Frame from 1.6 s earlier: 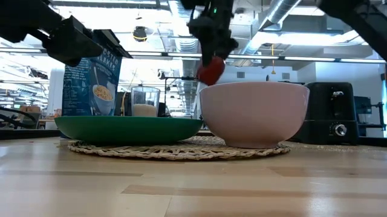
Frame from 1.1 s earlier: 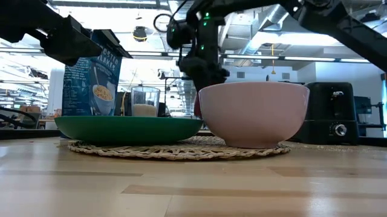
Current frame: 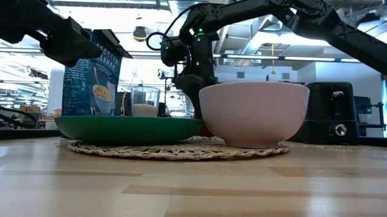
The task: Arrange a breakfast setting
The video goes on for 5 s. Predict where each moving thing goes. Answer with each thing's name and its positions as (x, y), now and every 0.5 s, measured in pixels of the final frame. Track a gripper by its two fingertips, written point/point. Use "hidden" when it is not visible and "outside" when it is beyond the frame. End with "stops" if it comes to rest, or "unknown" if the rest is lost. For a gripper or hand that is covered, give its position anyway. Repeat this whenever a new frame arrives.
robot's left gripper: (99, 53)/(64, 28) (99, 53)/(63, 28) (99, 53)/(63, 28) (99, 54)/(63, 29) (93, 56)/(55, 30) (88, 53)/(48, 25) (87, 52)/(48, 24) (92, 52)/(57, 26) stops
robot's right gripper: (204, 119)/(214, 118) (201, 119)/(212, 118) (197, 119)/(210, 118) (198, 93)/(211, 96) (215, 49)/(227, 53) (223, 33)/(236, 38) (250, 42)/(263, 44) (267, 62)/(286, 64) (264, 85)/(281, 82) (259, 89)/(273, 86) (264, 88)/(269, 87)

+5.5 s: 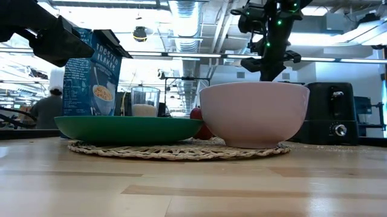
spoon with teal and white handle: hidden (253, 89) (243, 64) (220, 59) (196, 51) (172, 35) (171, 31) (170, 30) (169, 26) stops
robot's left gripper: (92, 52)/(58, 27) (92, 52)/(58, 27) (92, 52)/(58, 27) (95, 52)/(63, 28) (113, 35)/(105, 25) (123, 7)/(131, 10) (160, 22)/(171, 46) (149, 20)/(159, 33) (152, 35)/(161, 46) (154, 36)/(160, 45) (155, 40)/(158, 45)
robot's right gripper: (264, 87)/(265, 87) (255, 70)/(256, 70) (249, 40)/(250, 40) (238, 19)/(239, 19) (214, 20)/(215, 21) (206, 14)/(207, 15) (208, 9)/(209, 10) (208, 8)/(209, 9) stops

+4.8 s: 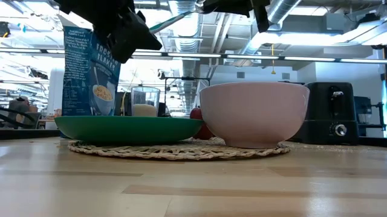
spoon with teal and white handle: (167, 24) (167, 25) (168, 28) (142, 41) (75, 67) (27, 99) (16, 127) (20, 133) (27, 133) (35, 134) (37, 138)
robot's left gripper: (155, 38)/(159, 45) (156, 44)/(158, 46) (157, 45)/(158, 47) (135, 53)/(135, 54) (49, 77)/(48, 77) outside outside outside outside (9, 143)/(12, 144) (9, 142)/(19, 144)
robot's right gripper: (206, 5)/(207, 7) (207, 6)/(208, 8) (206, 6)/(208, 11) outside outside outside outside stops

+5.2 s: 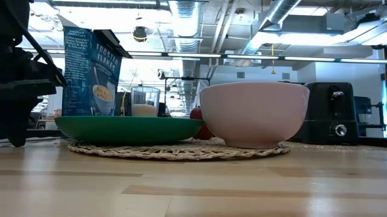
spoon with teal and white handle: (36, 140) (36, 141) (36, 142) (36, 142) (38, 141) (41, 139) (44, 119) (69, 57) (106, 8) (118, 8) (122, 8)
robot's left gripper: (7, 143)/(19, 145) outside/(0, 145) (0, 144)/(10, 144) (10, 142)/(18, 142) (20, 142)/(31, 143) (33, 144)/(36, 144) (16, 134)/(18, 135) (62, 57)/(63, 57) (116, 7)/(117, 6) (122, 13)/(123, 13) (121, 11)/(122, 11)

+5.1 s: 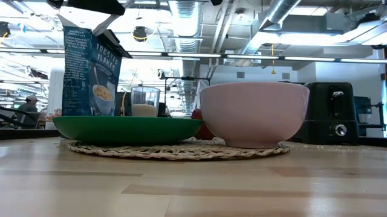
spoon with teal and white handle: (122, 8) (180, 11) (251, 16) (305, 49) (330, 89) (334, 121) (338, 136) (341, 143) (340, 145) stops
robot's left gripper: (121, 11)/(122, 11) (120, 15)/(122, 15) (94, 29)/(92, 24) (90, 42)/(88, 39) stops
robot's right gripper: outside outside outside (296, 27)/(296, 28) (311, 76)/(312, 77) (309, 106)/(309, 107) (310, 129)/(311, 129) (307, 145)/(308, 146) (303, 145)/(305, 146) (300, 144)/(307, 147) (303, 130)/(311, 134)

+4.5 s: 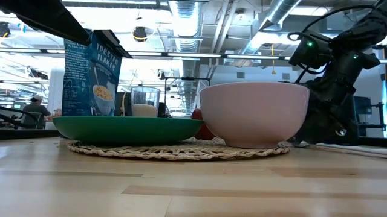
spoon with teal and white handle: (340, 148) (340, 148) (340, 148) (340, 148) (340, 148) (339, 148) (336, 148) (331, 148) stops
robot's right gripper: (300, 144)/(307, 147) (303, 130)/(311, 134) (334, 130)/(340, 136) (339, 148)/(346, 153) (357, 135)/(363, 141) (371, 153)/(376, 157) (357, 143)/(364, 152) (353, 143)/(359, 151) (359, 94)/(362, 107) outside outside

